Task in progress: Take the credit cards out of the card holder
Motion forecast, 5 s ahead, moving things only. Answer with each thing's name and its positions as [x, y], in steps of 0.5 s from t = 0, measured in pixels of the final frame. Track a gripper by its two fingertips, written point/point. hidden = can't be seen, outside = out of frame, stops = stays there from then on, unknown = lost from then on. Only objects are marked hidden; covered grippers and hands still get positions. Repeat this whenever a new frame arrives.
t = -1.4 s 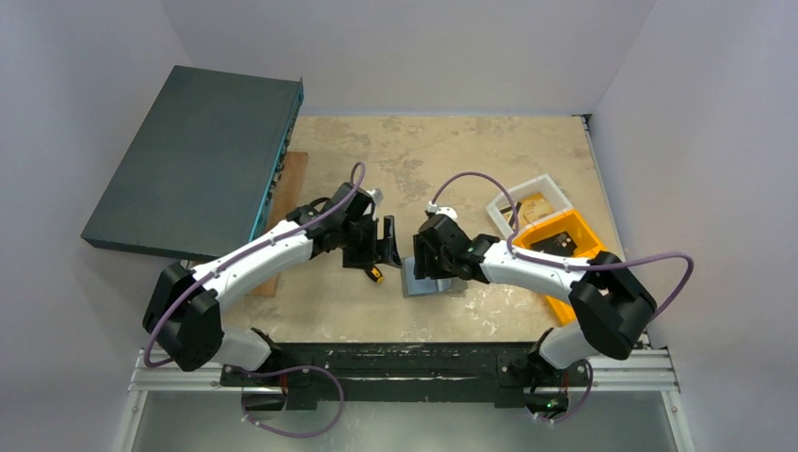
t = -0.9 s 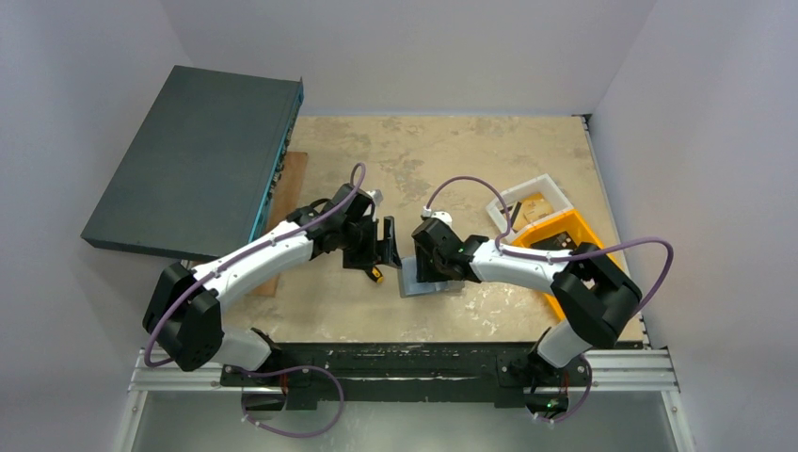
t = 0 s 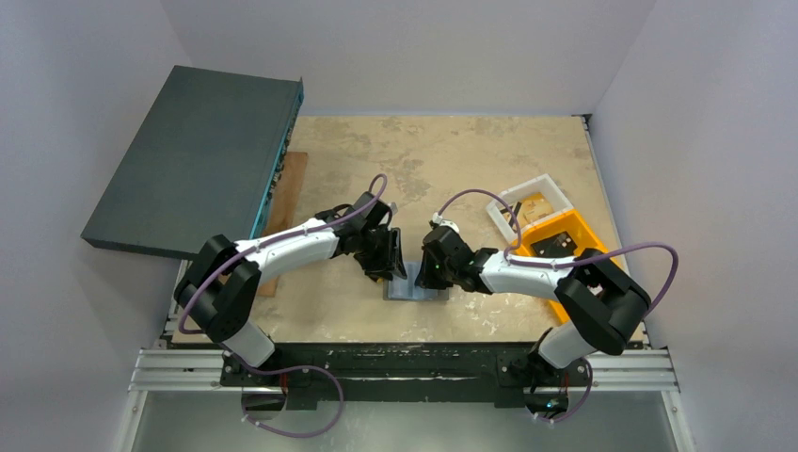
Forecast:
robot's left gripper: [395, 278]/[405, 276] [400, 279]/[410, 277] [405, 284]/[409, 283] [407, 285]/[407, 285] [411, 282]/[413, 281] [431, 277]/[437, 276] [433, 286]/[445, 284] [420, 267]/[433, 266] [394, 267]/[401, 266] [396, 272]/[399, 271] [406, 280]/[407, 280]
robot's right gripper: [417, 283]/[417, 283] [417, 283]/[417, 283] [416, 283]/[416, 283] [418, 283]/[425, 283] [423, 270]/[433, 271] [435, 260]/[446, 262] [440, 261]/[452, 263] [434, 261]/[445, 263] [414, 266]/[421, 267] [417, 276]/[421, 278] [414, 278]/[418, 279]

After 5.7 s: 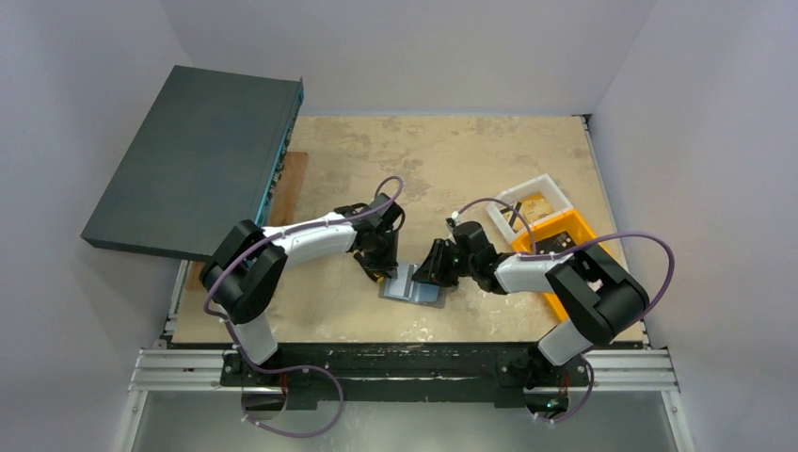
silver card with dark stripe: [401, 282] [404, 282] [408, 283] [409, 283] [415, 283] [415, 283] [415, 283] [415, 283] [416, 284] [422, 285] [424, 286]
robot's right gripper: [414, 278]/[417, 279] [414, 278]/[417, 279] [417, 279]/[420, 281] [422, 281]/[422, 281] [426, 280]/[429, 281] [421, 280]/[422, 280] [430, 281]/[431, 282] [427, 280]/[429, 281] [427, 281]/[427, 281] [436, 283]/[436, 283] [438, 283]/[438, 283]

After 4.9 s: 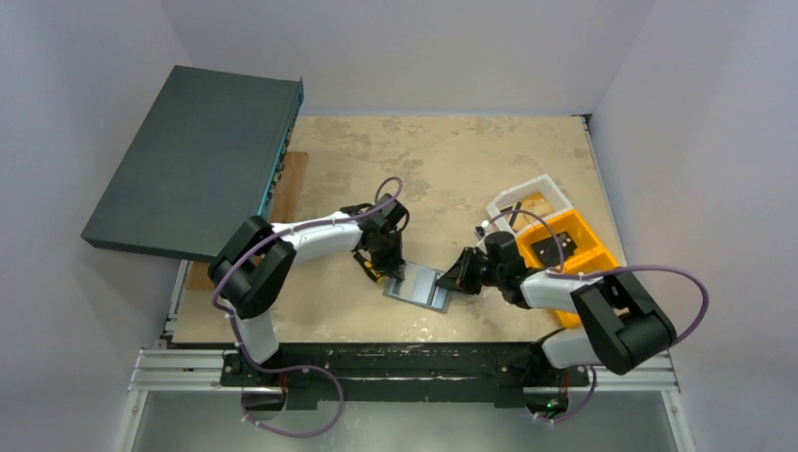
silver card with dark stripe: [424, 286] [424, 286] [424, 286] [424, 286] [424, 286] [426, 286] [433, 286] [441, 283] [449, 280] [456, 267] [514, 276]
robot's left gripper: [402, 277]/[402, 277] [408, 277]/[410, 277] [419, 279]/[419, 279] [417, 278]/[417, 278] [416, 278]/[416, 278] [416, 278]/[416, 278] [415, 278]/[415, 278] [415, 277]/[415, 277] [413, 277]/[413, 277] [405, 246]/[432, 249] [386, 249]/[417, 259]
robot's right gripper: [438, 283]/[438, 283] [436, 283]/[436, 283] [434, 281]/[436, 282] [432, 282]/[434, 283] [433, 287]/[435, 288] [434, 289]/[434, 289] [441, 287]/[443, 288] [439, 284]/[439, 284] [456, 279]/[456, 279] [461, 259]/[461, 259] [482, 252]/[482, 252]

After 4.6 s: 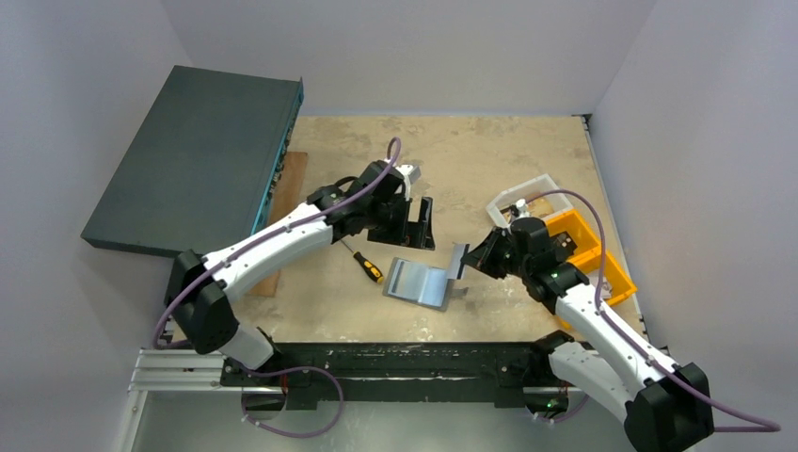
silver card with dark stripe: [458, 261] [536, 282] [583, 295] [583, 295] [583, 295] [583, 295] hidden hidden hidden hidden hidden
robot's left gripper: [401, 242]/[433, 246] [383, 251]/[414, 262] [381, 261]/[411, 273] [382, 263]/[412, 274] [383, 264]/[413, 276] [381, 263]/[412, 274] [360, 258]/[394, 264] [359, 260]/[394, 261] [359, 263]/[393, 262] [369, 267]/[394, 266] [391, 281]/[401, 281]
robot's right gripper: [463, 258]/[463, 258] [488, 248]/[488, 248] [554, 242]/[554, 242] [603, 272]/[603, 272] [597, 271]/[606, 281] [560, 236]/[586, 259] [458, 242]/[479, 252] [420, 261]/[438, 265] [410, 277]/[427, 278] [416, 280]/[418, 280] [415, 282]/[415, 282]

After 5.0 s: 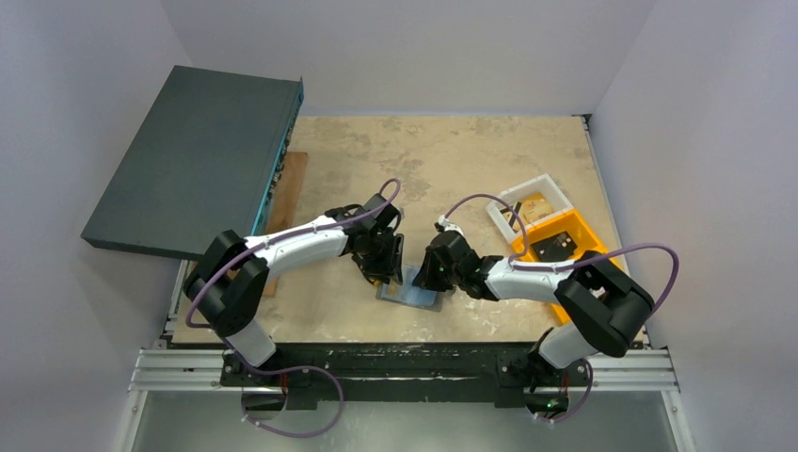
robot's left gripper: [392, 282]/[401, 282] [399, 286]/[403, 286] [403, 284]/[403, 284] [412, 285]/[417, 285] [428, 280]/[438, 280] [436, 286]/[447, 285] [431, 276]/[438, 275] [396, 271]/[402, 271] [397, 276]/[398, 276] [401, 281]/[401, 281] [406, 281]/[406, 281]
robot's right gripper: [415, 282]/[415, 282] [413, 282]/[413, 282] [412, 278]/[423, 279] [430, 263]/[443, 265] [446, 258]/[460, 261] [452, 259]/[465, 262] [451, 260]/[464, 264] [427, 265]/[436, 267] [413, 274]/[419, 275] stops

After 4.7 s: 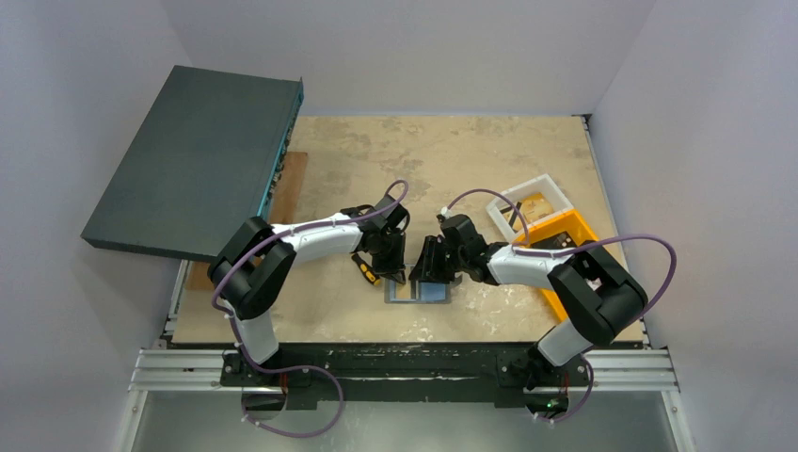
robot's right gripper: [411, 277]/[417, 279] [412, 277]/[418, 279] [412, 277]/[418, 279] [412, 277]/[418, 279] [412, 277]/[418, 279] [412, 277]/[418, 279] [419, 278]/[425, 281] [423, 282]/[427, 285] [425, 286]/[425, 286] stops

